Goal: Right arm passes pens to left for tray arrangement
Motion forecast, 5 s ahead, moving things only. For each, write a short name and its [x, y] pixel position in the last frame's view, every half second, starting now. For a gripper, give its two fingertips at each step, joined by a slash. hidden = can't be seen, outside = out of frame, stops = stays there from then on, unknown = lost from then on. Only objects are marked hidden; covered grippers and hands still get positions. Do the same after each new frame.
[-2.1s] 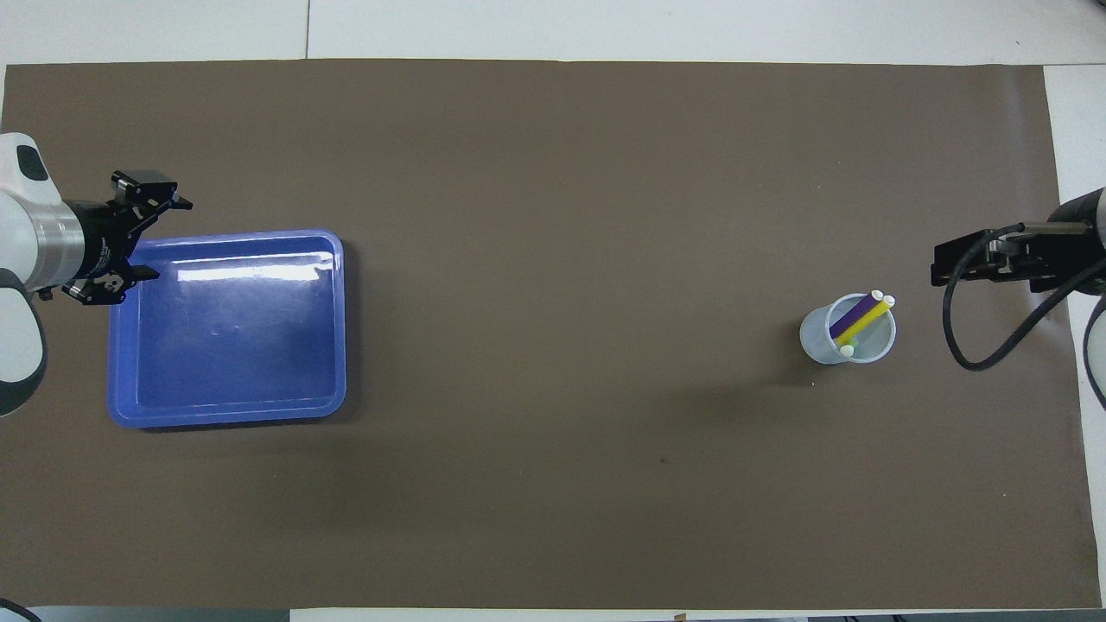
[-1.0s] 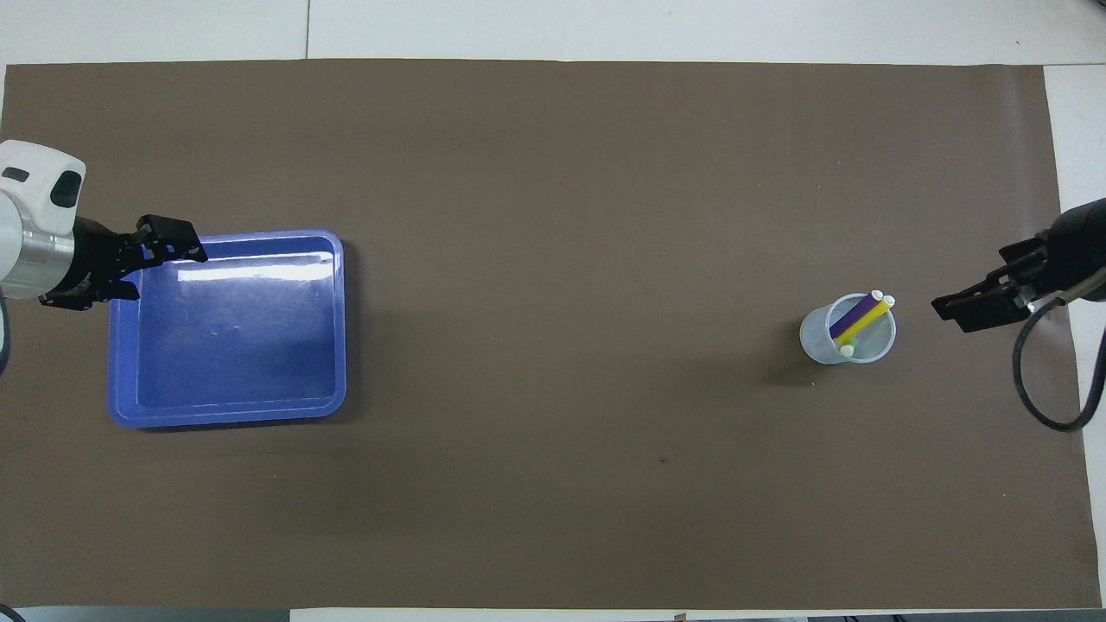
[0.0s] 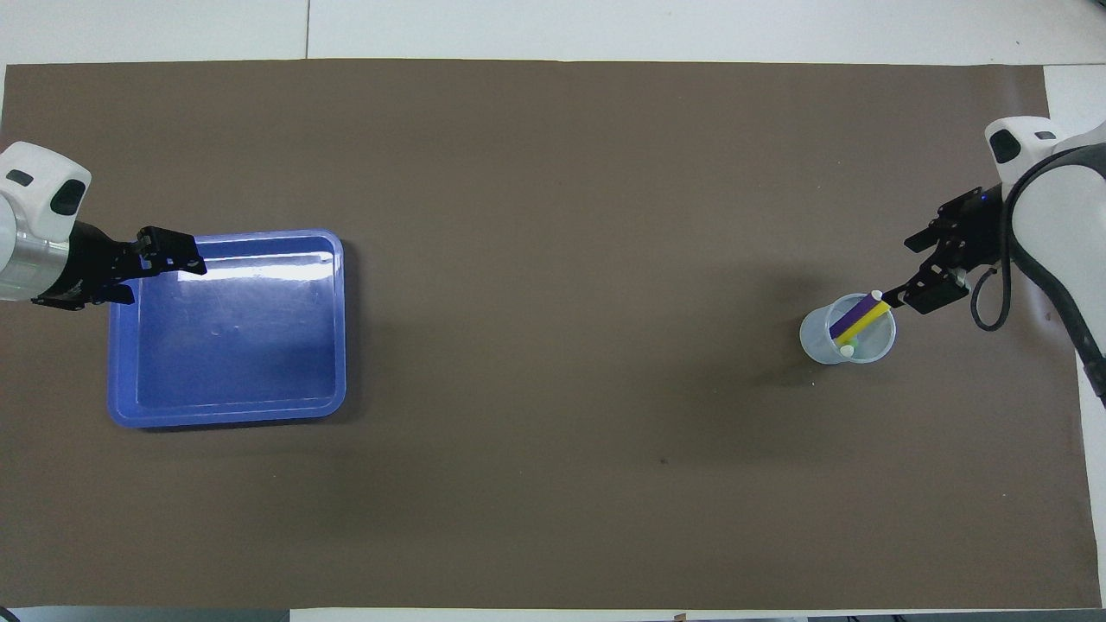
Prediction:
purple pen: [852, 318] [852, 318] [852, 318] [852, 318] [852, 318] [852, 319] [852, 320] [872, 318] [849, 317] [727, 308] [571, 297]
robot's left gripper: [196, 264]/[129, 292] [196, 264]/[129, 291] [197, 263]/[129, 291] [199, 262]/[131, 289] [198, 261]/[131, 288] [198, 261]/[131, 288] [198, 261]/[131, 288] [200, 259]/[134, 288] [234, 217]/[204, 280] [264, 197]/[251, 278] [304, 199]/[301, 287]
robot's right gripper: [915, 248]/[893, 298] [881, 257]/[867, 305] [873, 271]/[863, 309] [874, 281]/[864, 318] [874, 288]/[866, 318] [875, 293]/[868, 321] [872, 302]/[870, 311] [899, 295]/[894, 304] [904, 293]/[895, 302] [772, 283]/[761, 287] [621, 273]/[610, 273]

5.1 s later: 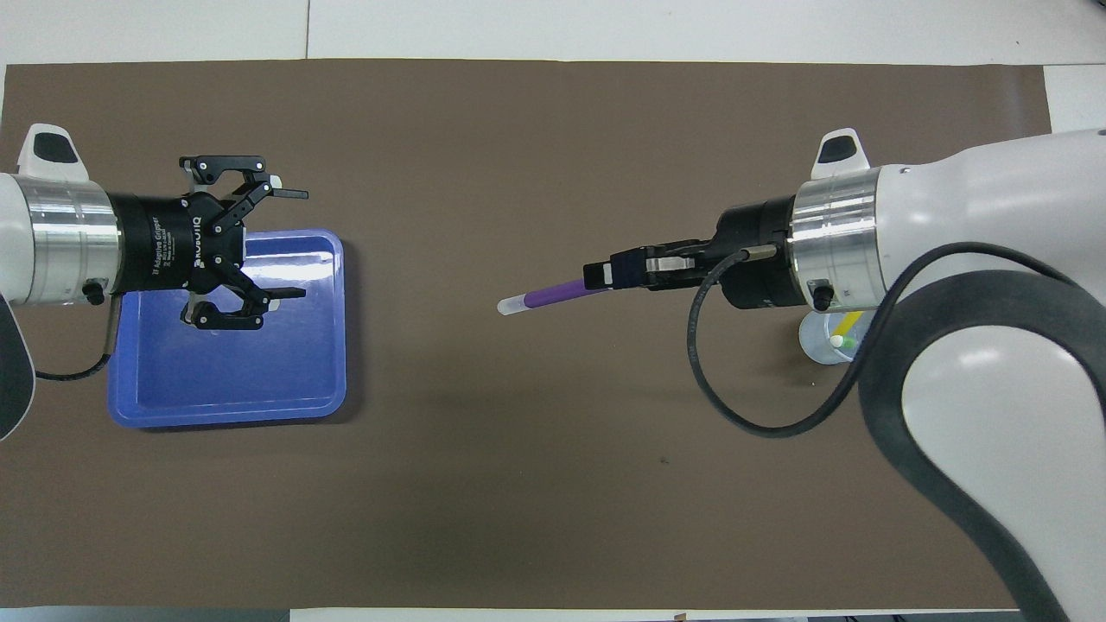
purple pen: [553, 295] [477, 321] [429, 318] [401, 323] [399, 320] [399, 320] [398, 322] [398, 317] [362, 309] [267, 315] [229, 339]
robot's left gripper: [298, 196]/[297, 285] [299, 192]/[314, 285] [349, 225]/[373, 318] [399, 279]/[417, 371] [406, 298]/[417, 352] [405, 303]/[413, 343] [403, 313]/[407, 331] [400, 313]/[404, 330] [352, 291]/[355, 309] [262, 298]/[258, 313] [228, 321]/[218, 329]
robot's right gripper: [608, 275]/[597, 276] [532, 301]/[520, 302] [487, 300]/[475, 300] [459, 306]/[446, 305] [458, 304]/[445, 304] [458, 304]/[445, 304] [456, 302]/[443, 302] [472, 298]/[445, 298] [641, 241]/[570, 242] [775, 229]/[702, 232] [922, 213]/[841, 213]

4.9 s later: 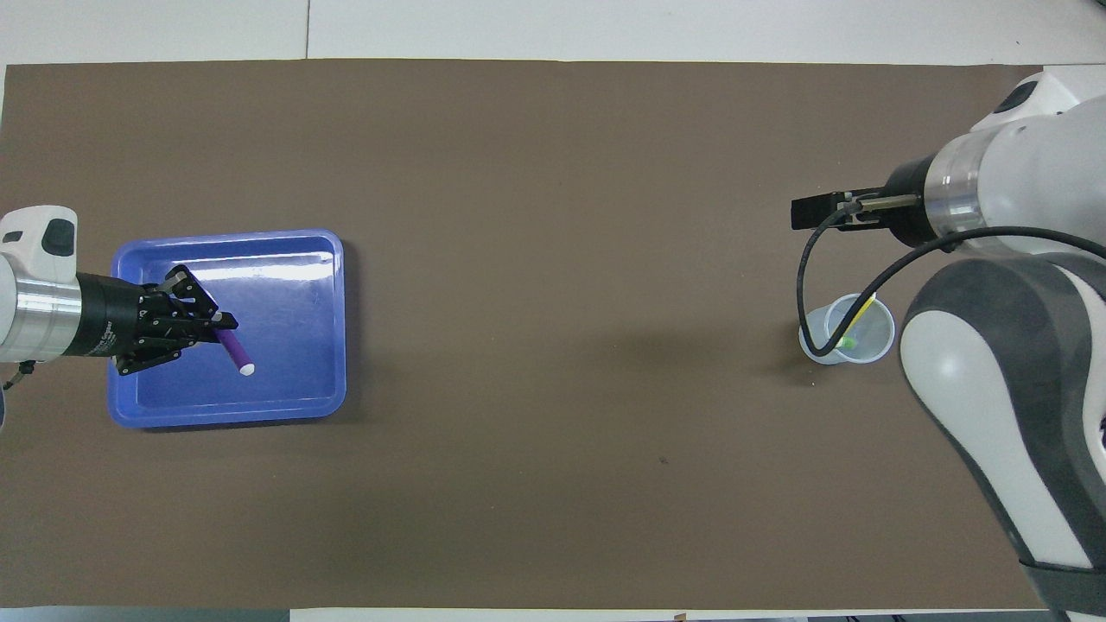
purple pen: [230, 340] [234, 332] [261, 317] [269, 315] stops
yellow pen: [852, 318] [852, 318] [852, 318] [852, 318] [852, 318] [852, 318] [852, 318] [852, 318] [853, 318] [872, 303] [886, 296]
green pen: [843, 342] [843, 342] [843, 342] [843, 342] [843, 342] [843, 342] [843, 342] [843, 342] [858, 331] [857, 323] [847, 323]
robot's left gripper: [229, 319]/[220, 330] [237, 314]/[226, 318] [271, 311]/[260, 313] [276, 309]/[264, 311] [286, 310]/[254, 315] [294, 305]/[236, 316] [263, 281]/[200, 296] [231, 260]/[164, 295] [250, 252]/[194, 314] [255, 270]/[225, 349] [244, 268]/[248, 359]
robot's right gripper: [880, 214]/[800, 218] [1004, 220]/[914, 219] [1062, 245]/[962, 242] [1059, 259]/[958, 253] [1031, 253]/[937, 248] [954, 257]/[879, 253] [915, 275]/[851, 271] [901, 291]/[847, 288] [878, 291]/[865, 290] [900, 271]/[886, 270] [939, 255]/[924, 253]

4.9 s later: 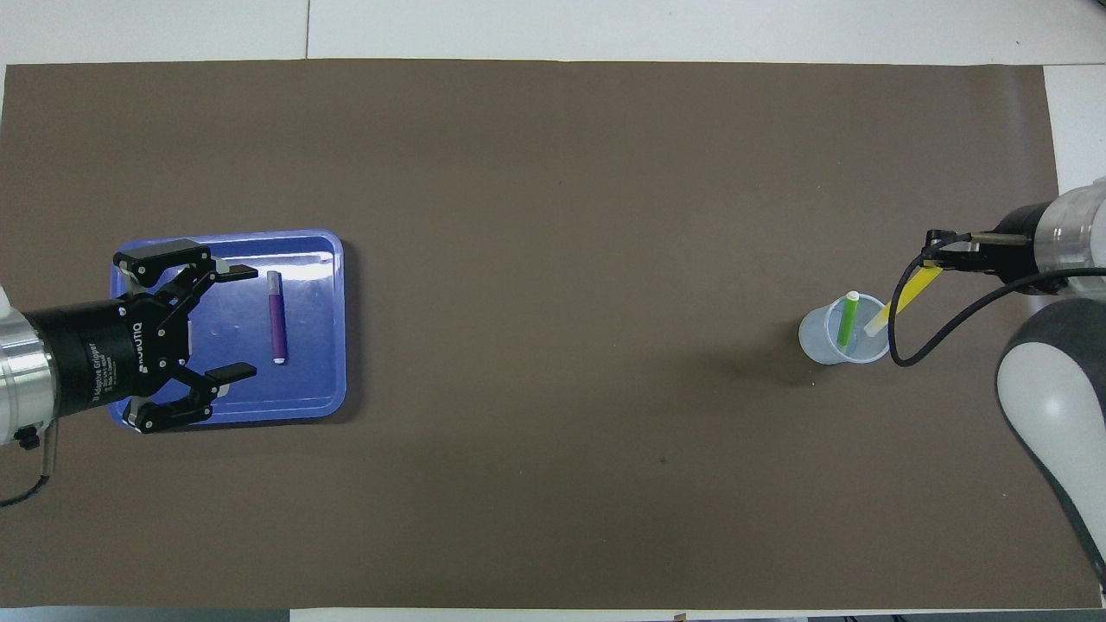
yellow pen: [904, 299] [784, 280] [600, 246] [456, 254] [408, 288] [401, 302] [401, 302] [401, 300] [401, 299] [398, 299] [379, 292]
robot's left gripper: [246, 271]/[246, 361] [230, 250]/[251, 345] [263, 243]/[288, 338] [311, 236]/[340, 333] [357, 238]/[385, 330] [365, 237]/[392, 325] [374, 253]/[393, 325] [383, 273]/[393, 310] [388, 288]/[392, 305] [386, 287]/[391, 304] [378, 284]/[382, 301]
robot's right gripper: [946, 258]/[930, 257] [837, 252]/[826, 243] [662, 231]/[656, 217] [527, 251]/[522, 235] [481, 280]/[475, 264] [464, 295]/[457, 279] [464, 295]/[458, 279] [465, 294]/[459, 279] [465, 291]/[458, 275] [465, 292]/[457, 273] [501, 310]/[471, 244]

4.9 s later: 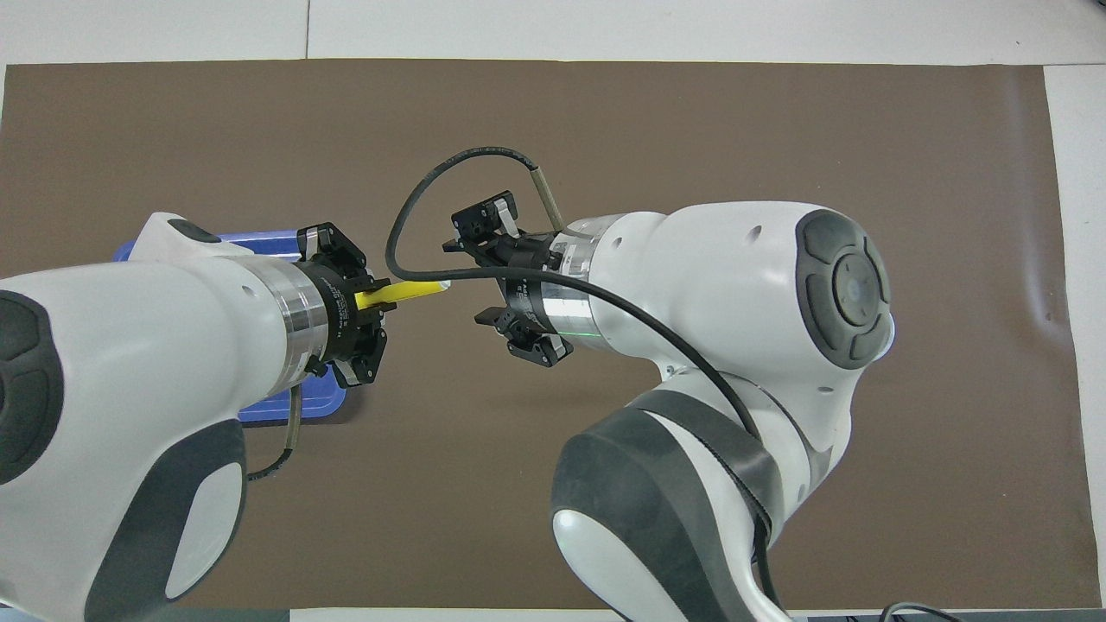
yellow pen: [391, 295] [315, 270] [187, 294] [172, 314] [177, 322] [198, 316] [208, 321] [216, 323] stops
robot's left gripper: [379, 284]/[383, 301] [308, 259]/[310, 276] [182, 272]/[176, 285] [165, 307]/[154, 315] [184, 312]/[173, 315] [209, 310]/[198, 312] [216, 313]/[205, 315] [235, 309]/[180, 319] [236, 308]/[177, 319] [198, 289]/[133, 304] [215, 237]/[155, 284]
robot's right gripper: [489, 307]/[463, 249] [611, 307]/[559, 244] [750, 301]/[680, 273] [868, 297]/[794, 292] [893, 292]/[825, 302] [888, 289]/[845, 300] [885, 292]/[848, 302] [881, 291]/[847, 300] [878, 290]/[844, 299] [877, 291]/[844, 300] [865, 294]/[853, 297]

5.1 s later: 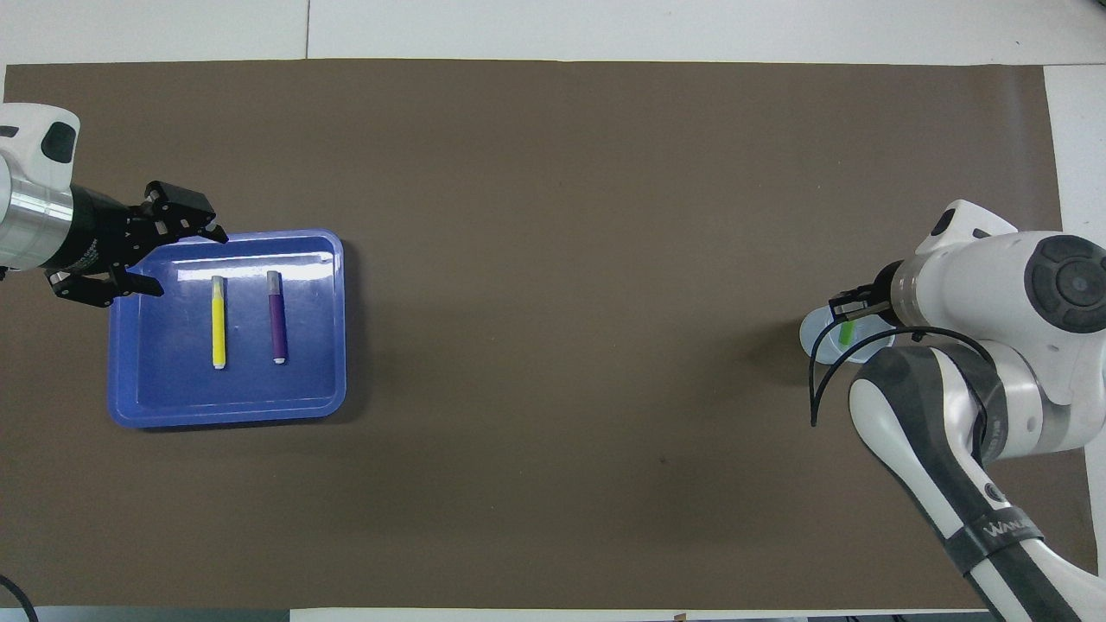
green pen: [847, 323] [860, 318] [880, 310] [768, 300] [594, 285] [478, 288] [429, 299] [405, 311] [400, 320] stops
robot's left gripper: [219, 232]/[160, 284] [280, 226]/[241, 302] [333, 271]/[313, 354] [351, 289]/[353, 374] [347, 278]/[359, 366] [365, 291]/[381, 386] [342, 276]/[370, 376] [366, 280]/[394, 380] [383, 288]/[404, 382] [382, 291]/[399, 379] [386, 299]/[400, 367]
robot's right gripper: [865, 294]/[853, 297] [885, 276]/[872, 279] [920, 265]/[904, 266] [823, 265]/[810, 260] [658, 265]/[650, 253] [552, 276]/[546, 260] [501, 281]/[494, 265] [477, 301]/[470, 285] [467, 310]/[460, 294] stops

